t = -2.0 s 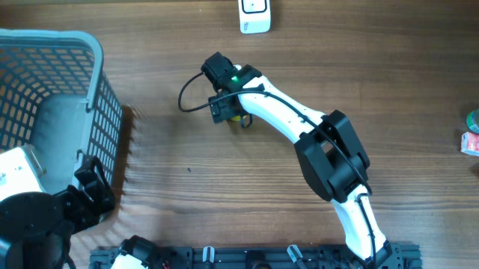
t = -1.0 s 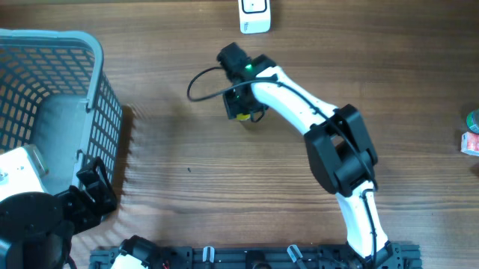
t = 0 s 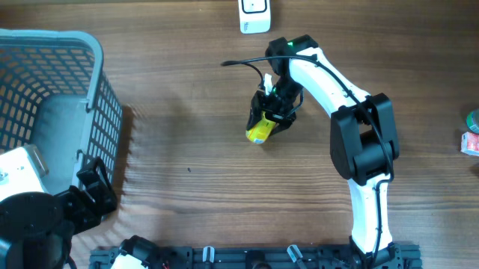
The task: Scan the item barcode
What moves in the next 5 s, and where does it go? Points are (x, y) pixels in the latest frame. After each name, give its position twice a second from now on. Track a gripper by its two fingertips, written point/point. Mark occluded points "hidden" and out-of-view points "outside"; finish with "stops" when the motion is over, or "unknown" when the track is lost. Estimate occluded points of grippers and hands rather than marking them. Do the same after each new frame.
yellow bottle: (262, 129) (255, 123) (248, 117) (240, 101) (232, 55) hidden (251, 4) (250, 4) hidden hidden hidden
robot's left gripper: (42, 184)/(99, 162) (43, 184)/(100, 162) (43, 184)/(100, 162) (44, 184)/(101, 162) (46, 184)/(103, 162) (58, 170)/(114, 150) (56, 167)/(113, 146) (56, 166)/(113, 145) (50, 165)/(107, 143) (43, 165)/(102, 142) (43, 167)/(102, 143)
robot's right gripper: (249, 129)/(266, 134) (243, 136)/(260, 145) (240, 133)/(256, 143) (224, 98)/(236, 103) (223, 41)/(238, 40) outside outside (241, 3)/outside outside (377, 36)/(398, 32) (428, 44)/(457, 46)

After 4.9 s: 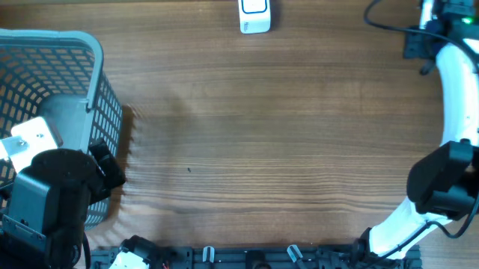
robot's left gripper: (43, 167)/(102, 143) (44, 163)/(103, 140) (44, 163)/(103, 140) (46, 163)/(104, 140) (31, 166)/(90, 140) outside/(42, 183) outside/(36, 197) stops
robot's right gripper: (415, 44)/(442, 44) (461, 58)/outside (452, 67)/outside (446, 70)/outside (426, 61)/(466, 70) (313, 29)/(348, 28) (276, 66)/(315, 48) (333, 127)/(386, 102) (340, 144)/(391, 127) (359, 113)/(421, 98) (381, 104)/(449, 96)

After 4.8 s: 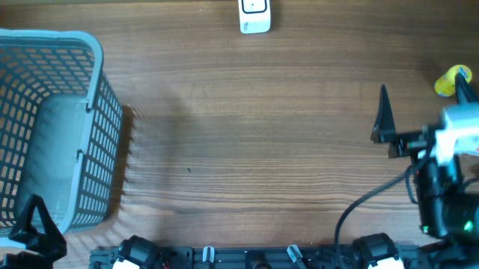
robot's left gripper: outside/(36, 198) outside/(36, 198) outside/(36, 198) outside/(36, 198) outside/(36, 198) (8, 175)/(56, 146) (100, 112)/(140, 106) (99, 133)/(141, 129) (114, 141)/(152, 135) (124, 145)/(161, 141) (126, 145)/(163, 141)
robot's right gripper: (382, 86)/(454, 74) (377, 128)/(437, 126) (359, 132)/(405, 132) (355, 136)/(399, 135) stops

